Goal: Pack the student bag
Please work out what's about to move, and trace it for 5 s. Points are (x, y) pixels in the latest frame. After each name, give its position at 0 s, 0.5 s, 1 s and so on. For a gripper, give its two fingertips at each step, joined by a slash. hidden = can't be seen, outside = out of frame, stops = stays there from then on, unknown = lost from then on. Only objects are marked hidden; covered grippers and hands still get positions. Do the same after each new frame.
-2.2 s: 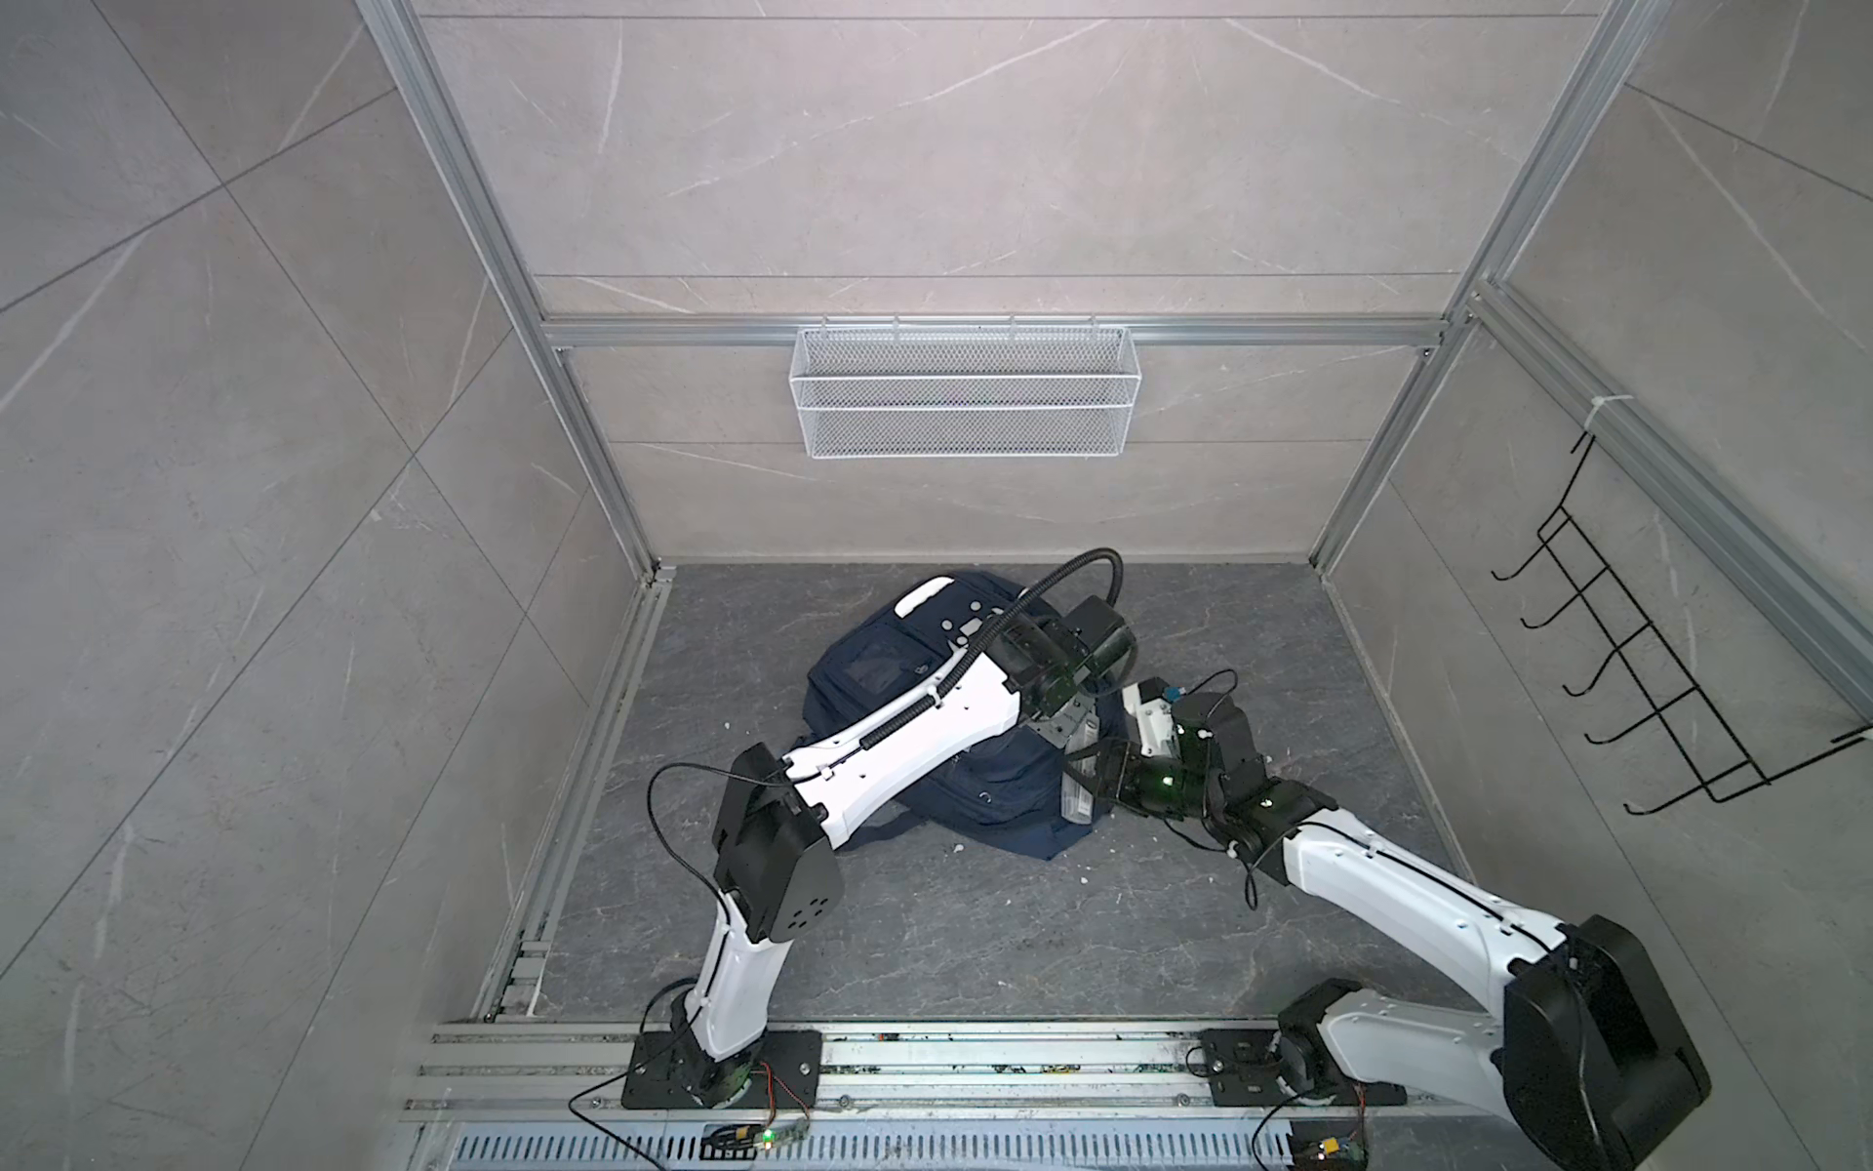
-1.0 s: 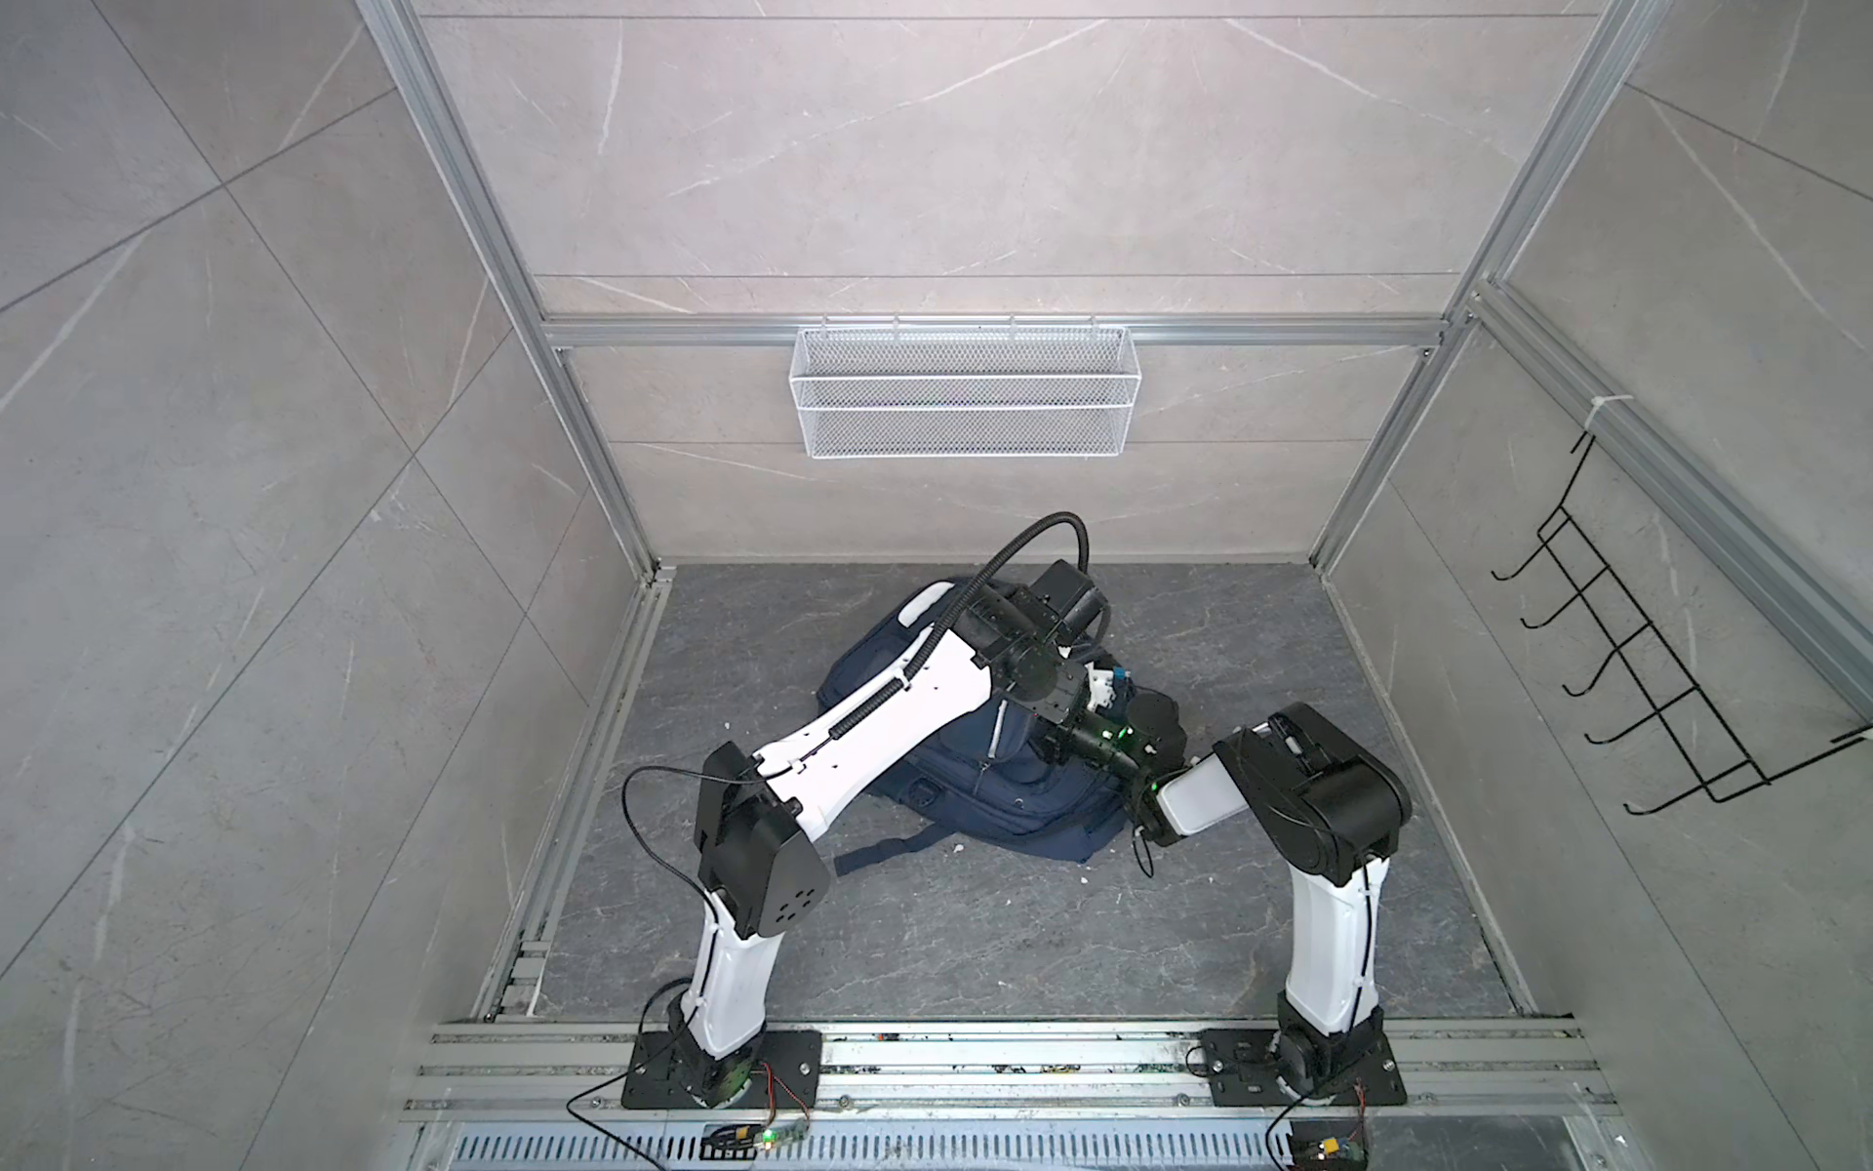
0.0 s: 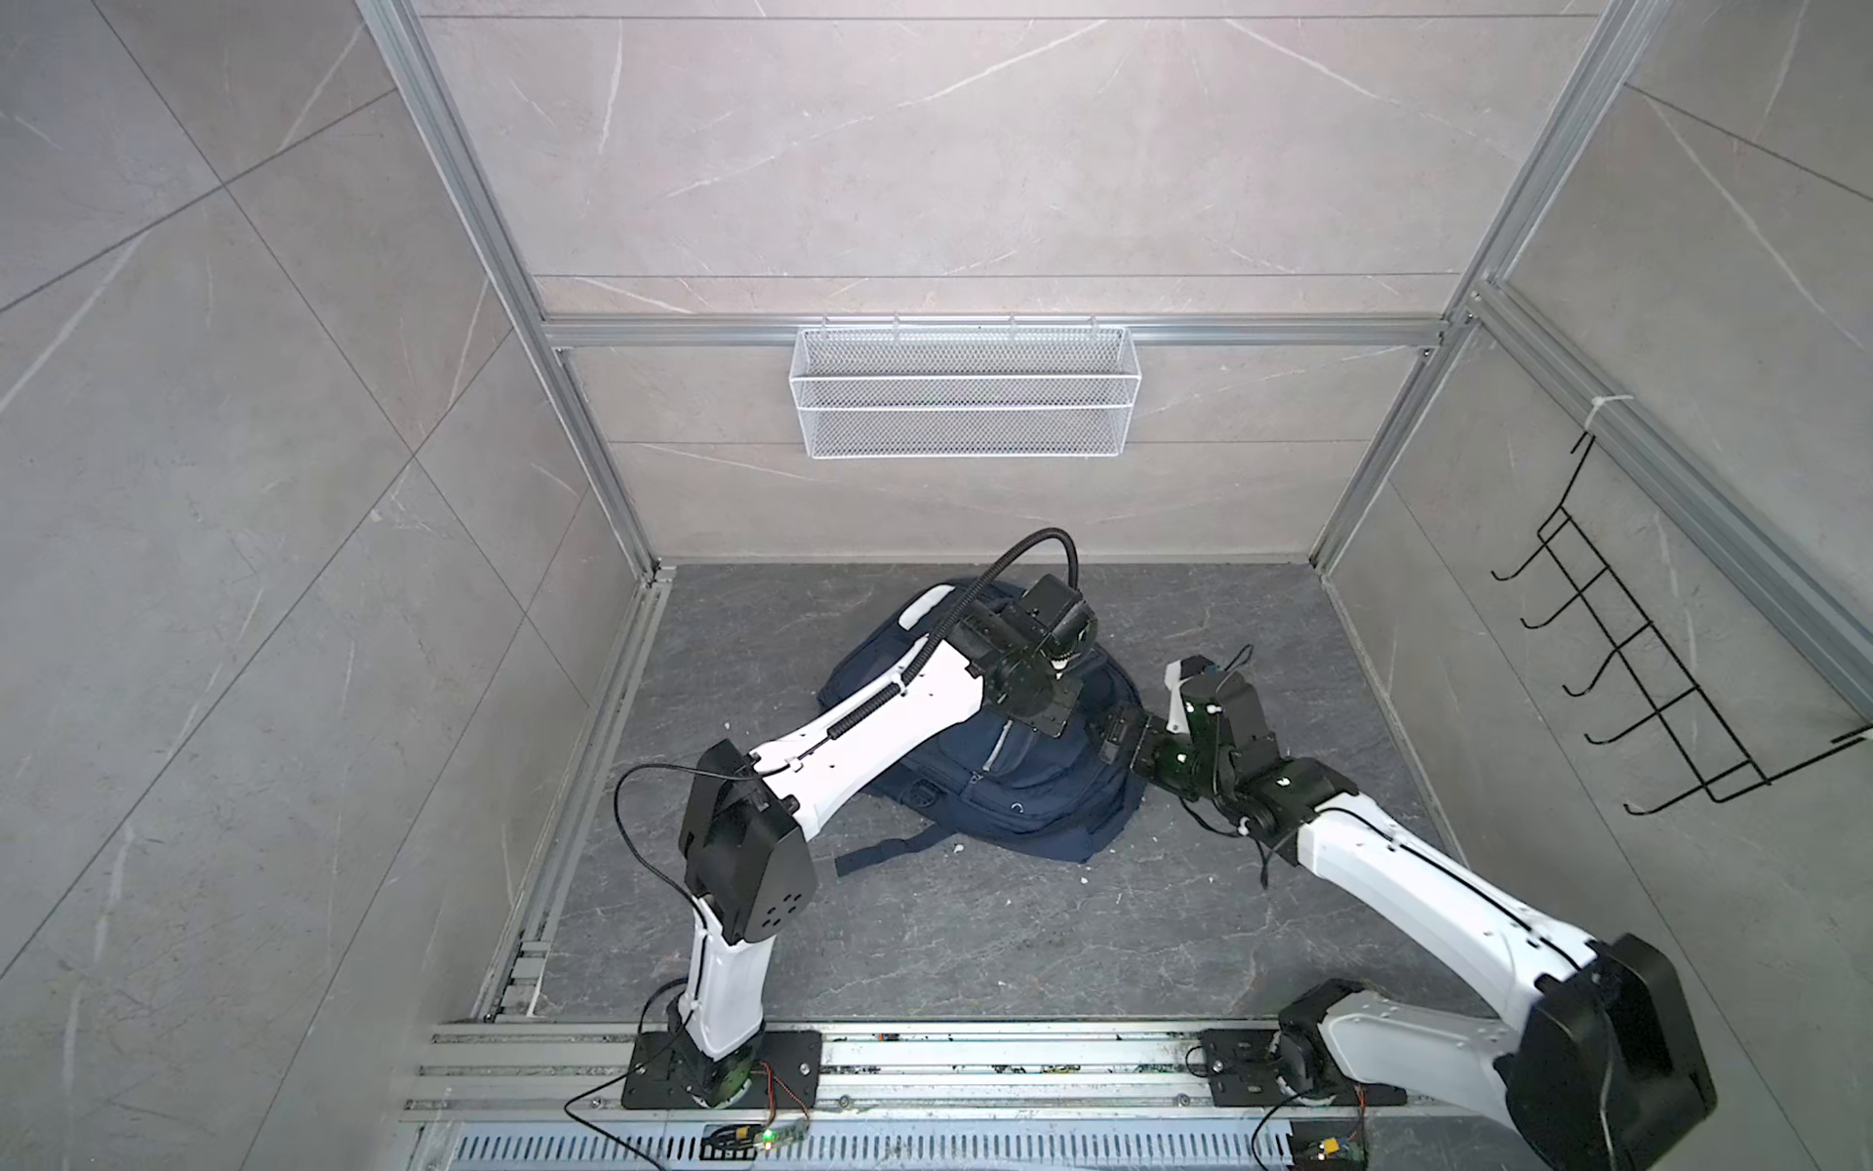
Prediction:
robot's left gripper: (1047, 710)/(1048, 711) (1085, 751)/(1086, 751) (1069, 750)/(1091, 759) (947, 693)/(973, 696) (944, 738)/(976, 735) (960, 738)/(991, 732) (962, 745)/(992, 737) (966, 769)/(997, 763) (982, 756)/(983, 756) (967, 747)/(969, 747) (938, 740)/(940, 739)
robot's right gripper: (1089, 726)/(1146, 754) (1140, 768)/(1200, 786) (1108, 786)/(1165, 792) (1026, 803)/(1064, 799) (975, 815)/(1010, 810) (974, 809)/(1003, 805) (983, 810)/(1001, 807) (992, 800)/(996, 799) (992, 801)/(996, 800) (1027, 806)/(1030, 805) (1042, 794)/(1046, 793)

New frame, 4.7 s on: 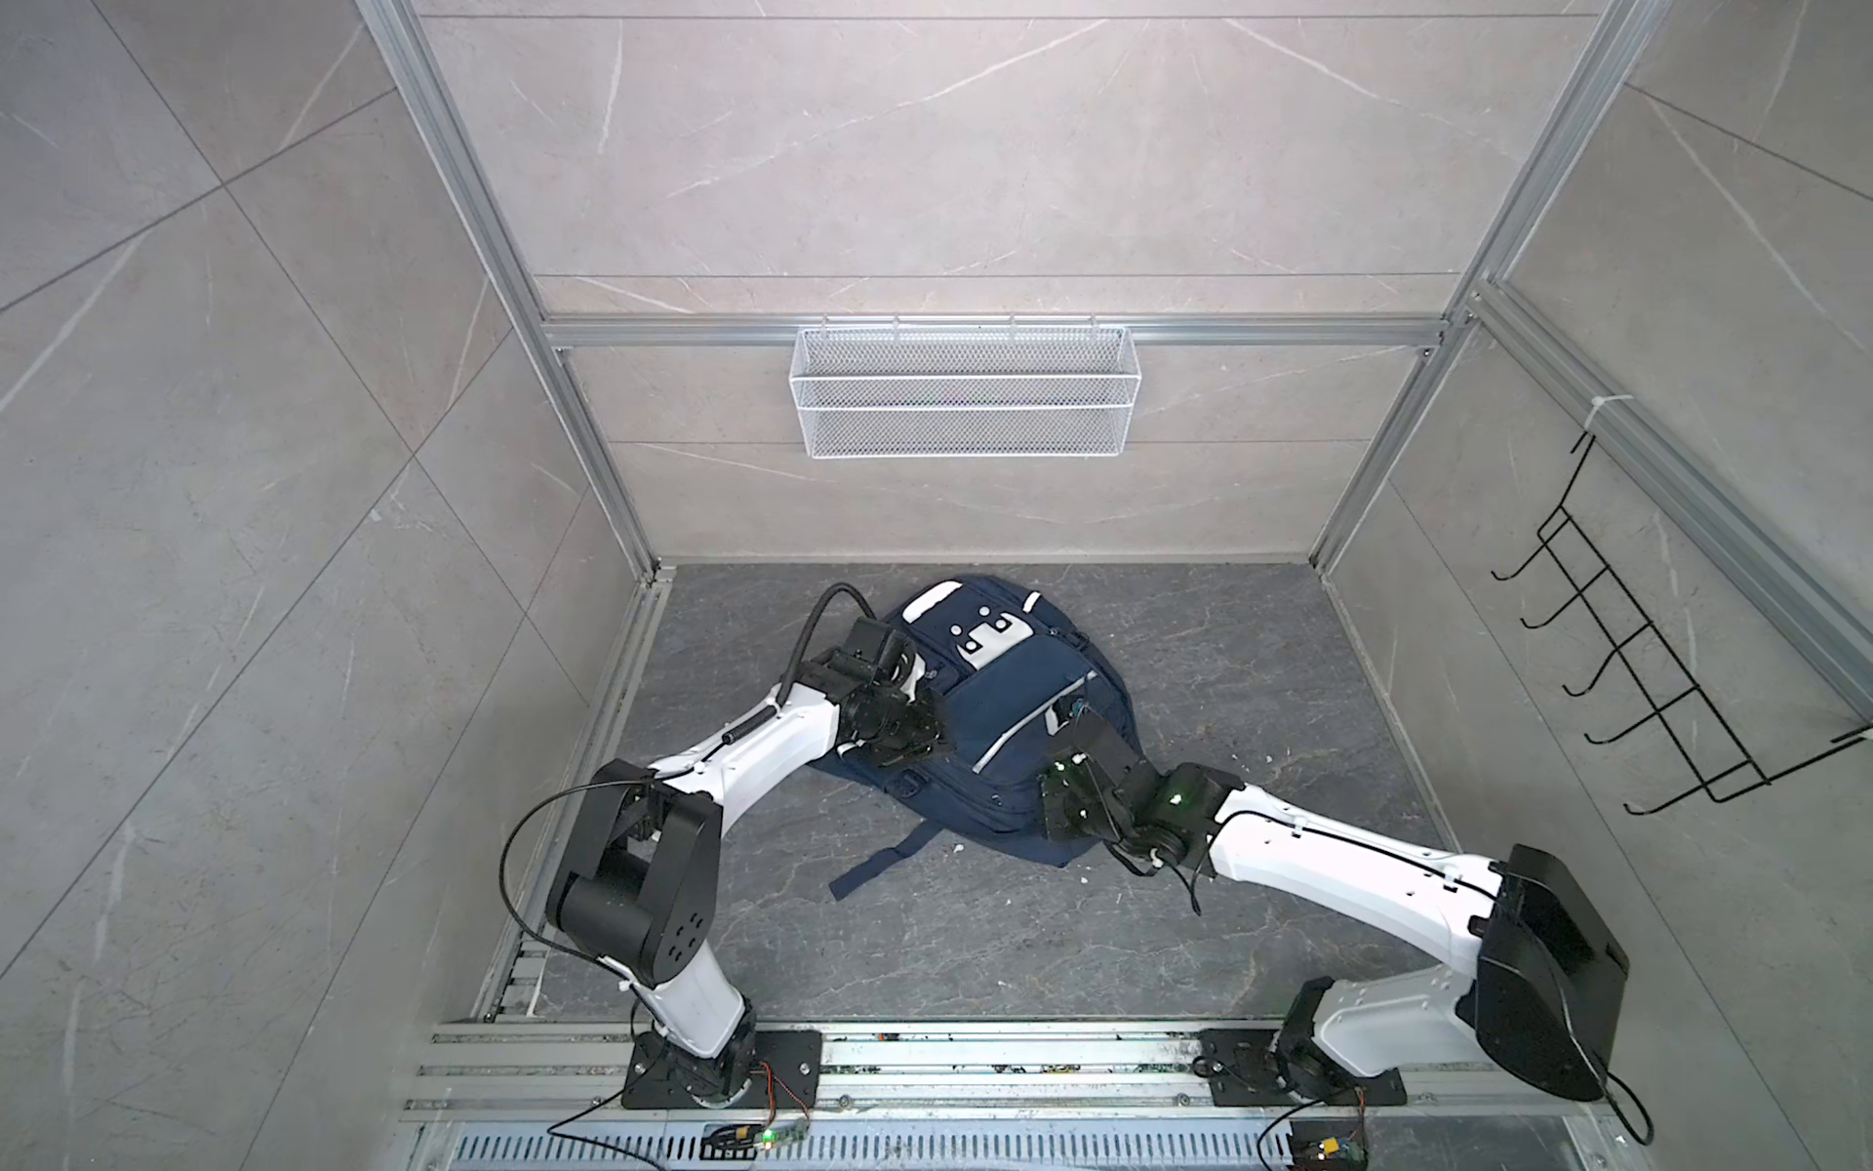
robot's left gripper: (946, 744)/(948, 744) (929, 736)/(931, 736) (892, 733)/(916, 720) (928, 769)/(956, 757) (949, 761)/(952, 760) (929, 747)/(932, 746) (903, 754)/(919, 744) (945, 784)/(979, 770) (962, 783)/(986, 772) (912, 745)/(914, 744) (860, 736)/(862, 735)
robot's right gripper: (1049, 795)/(1052, 795) (1025, 799)/(1029, 799) (988, 809)/(992, 808) (986, 808)/(989, 807) (993, 802)/(997, 801) (1038, 773)/(1041, 773) (1054, 769)/(1058, 769) (1058, 777)/(1061, 776) (1052, 784)/(1055, 783) (1036, 782)/(1040, 782) (1044, 770)/(1047, 770)

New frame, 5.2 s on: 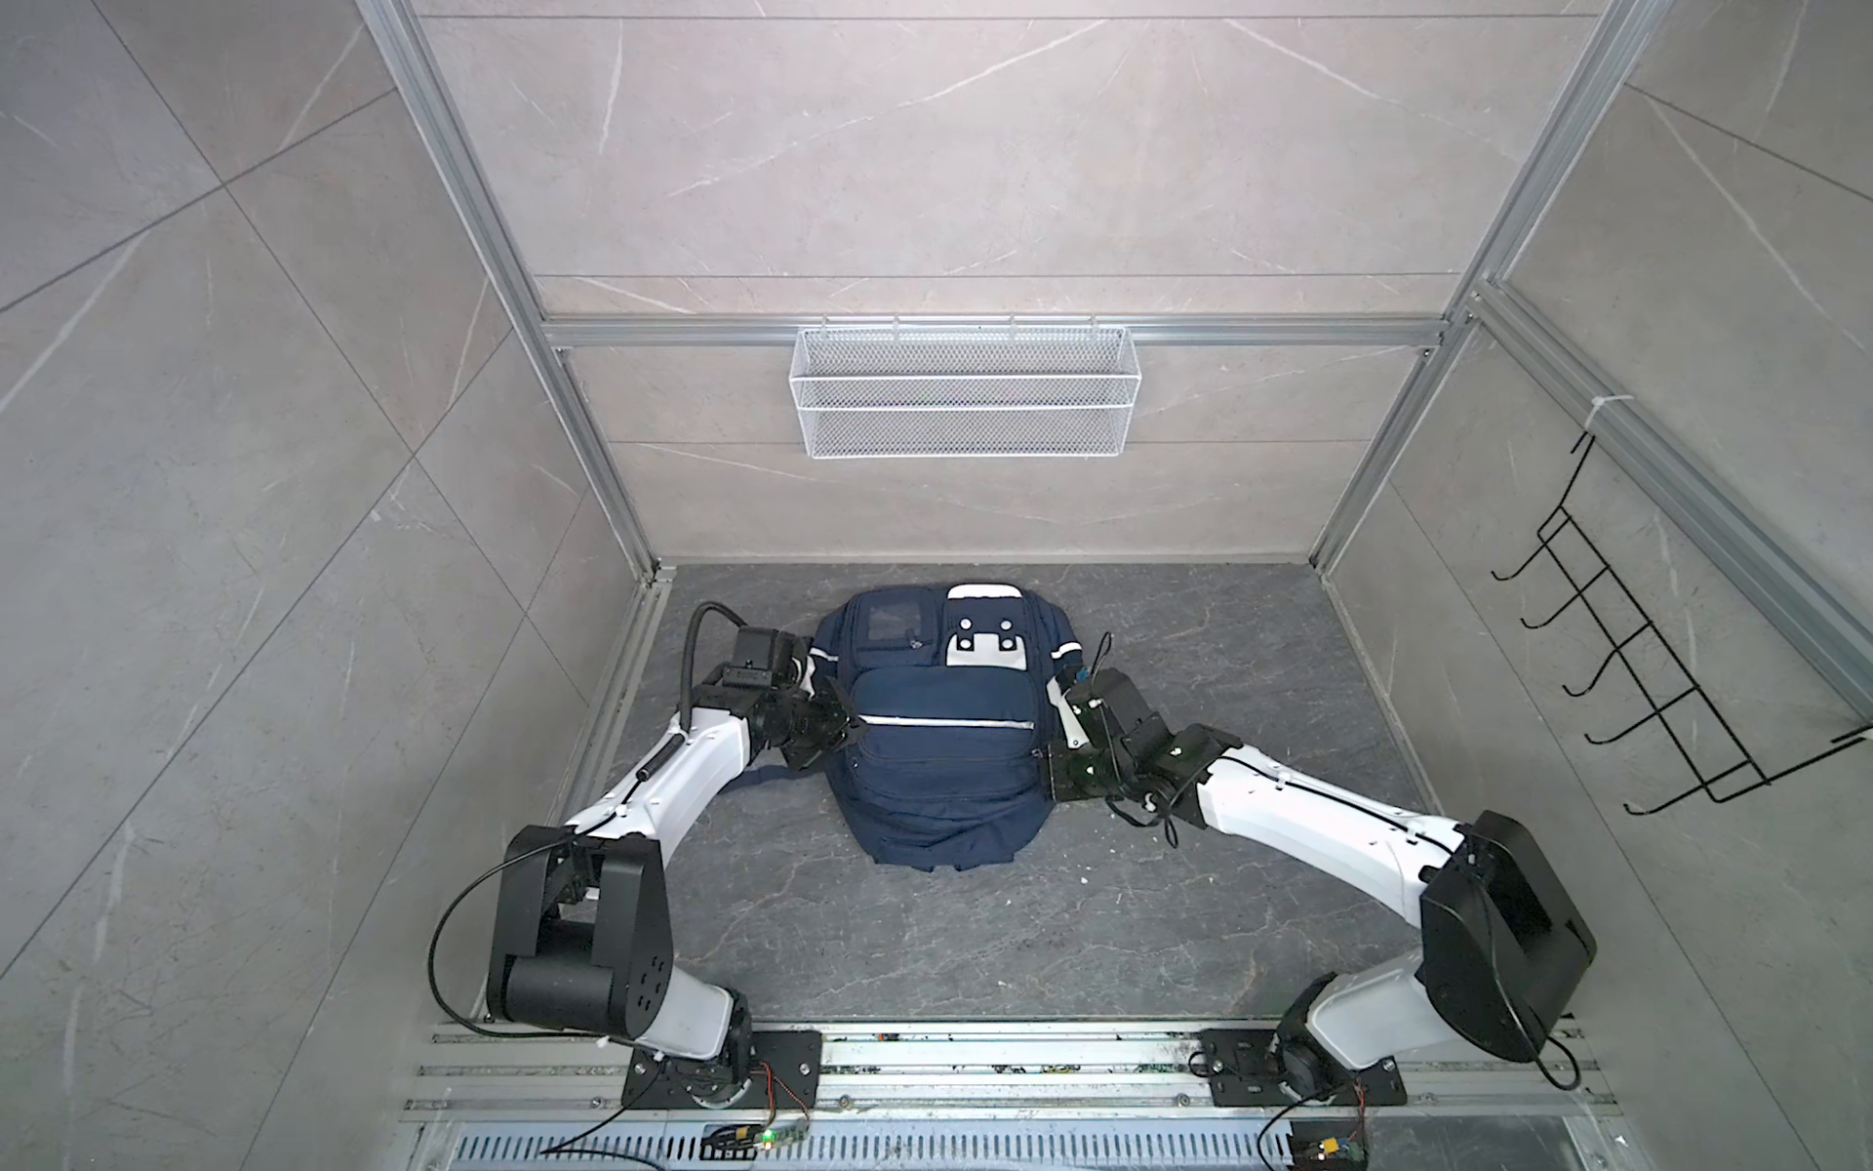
robot's left gripper: (858, 728)/(860, 727) (846, 720)/(870, 700) (926, 759)/(962, 732) (939, 737)/(961, 719) (936, 733)/(960, 712) (954, 805)/(982, 774) (937, 791)/(962, 760) (928, 763)/(929, 762) (927, 756)/(928, 755) (945, 751)/(946, 750) (907, 722)/(963, 689)
robot's right gripper: (1042, 769)/(1046, 769) (1048, 775)/(1052, 774) (1046, 779)/(1049, 778) (1048, 781)/(1051, 781) (1049, 781)/(1053, 780) (1048, 781)/(1052, 781) (1048, 781)/(1052, 781) (1052, 780)/(1056, 779) (1059, 744)/(1062, 744) (1069, 712)/(1099, 713) (1105, 714)/(1173, 718)

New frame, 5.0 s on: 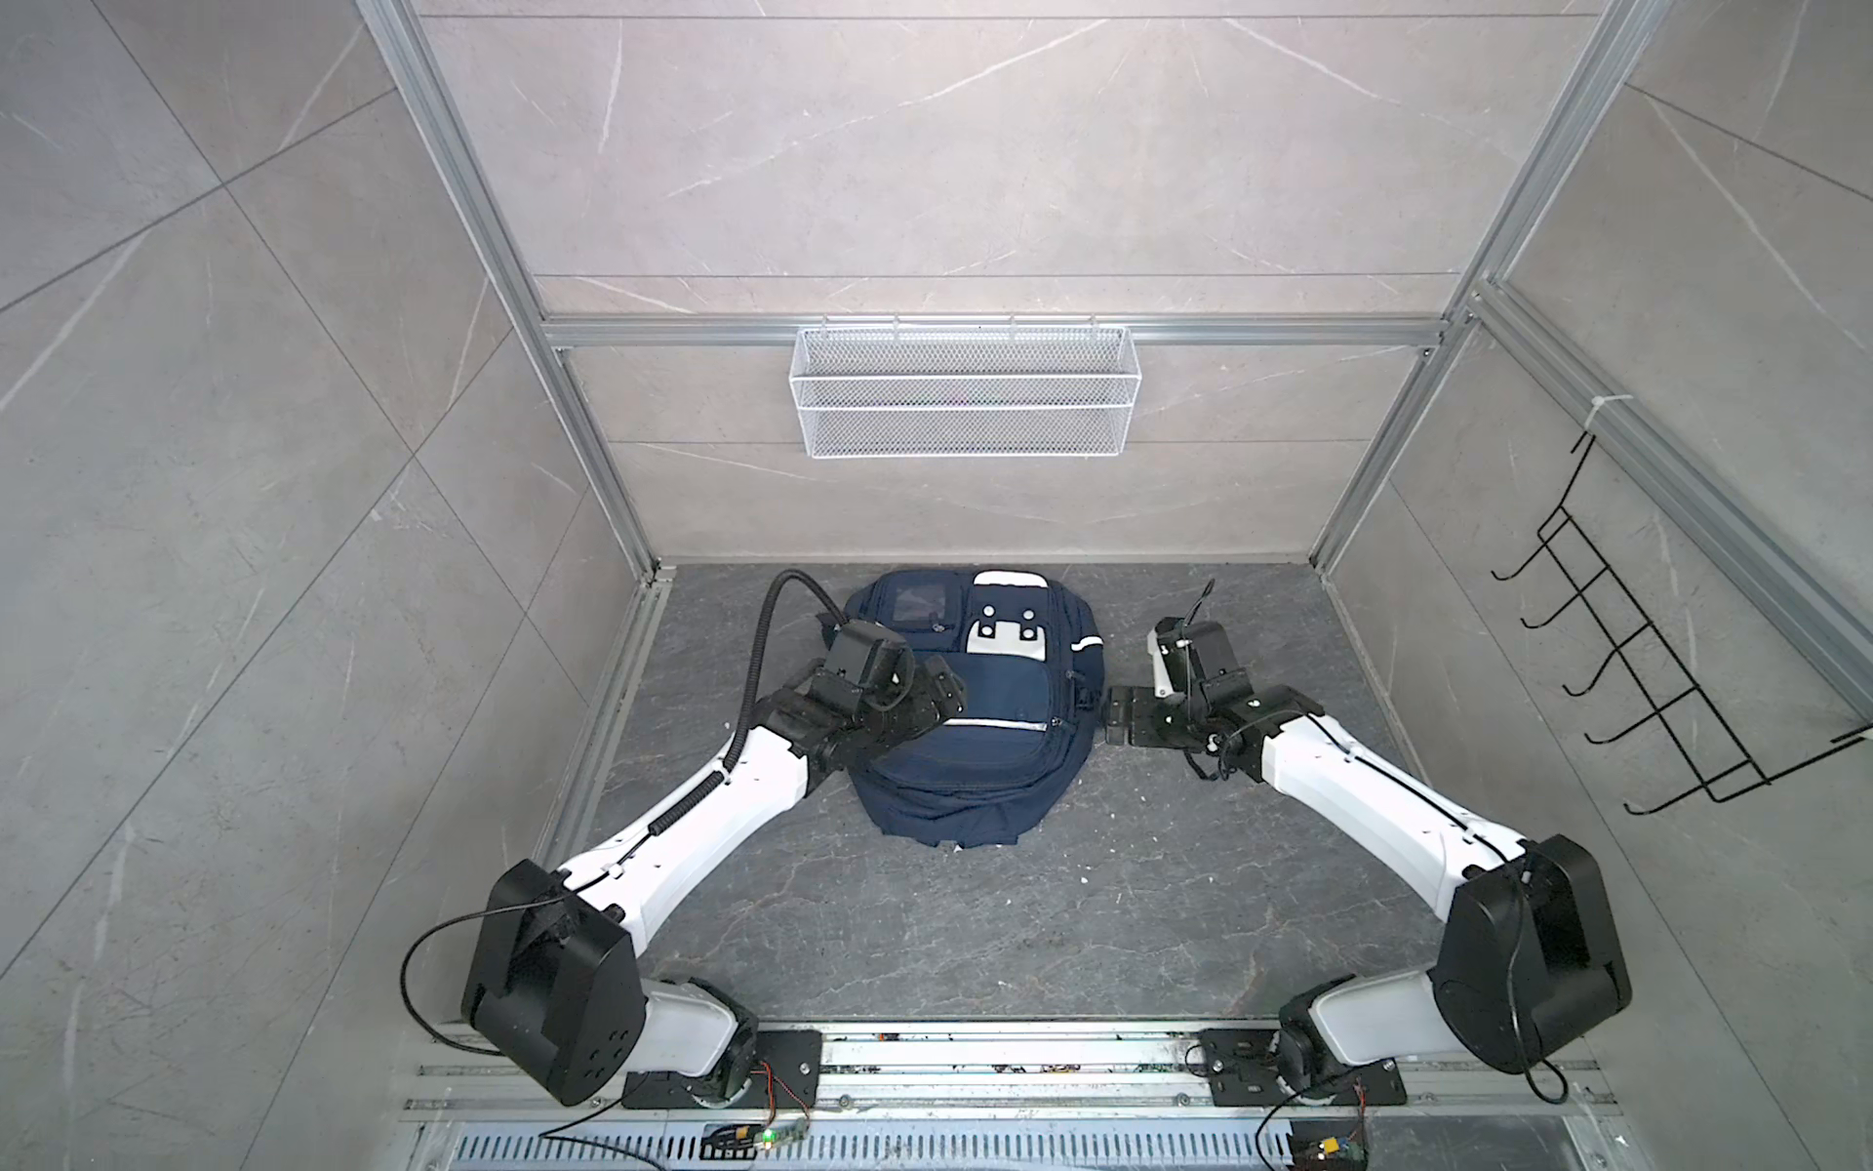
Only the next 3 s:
robot's left gripper: (907, 722)/(963, 689) (810, 736)/(871, 704) (750, 723)/(823, 715) (701, 743)/(772, 732) stops
robot's right gripper: (1105, 714)/(1173, 718) (1164, 698)/(1235, 715) (1171, 705)/(1243, 720) (1193, 704)/(1267, 714) (1198, 722)/(1273, 732) (1196, 714)/(1268, 721) (1194, 711)/(1266, 718)

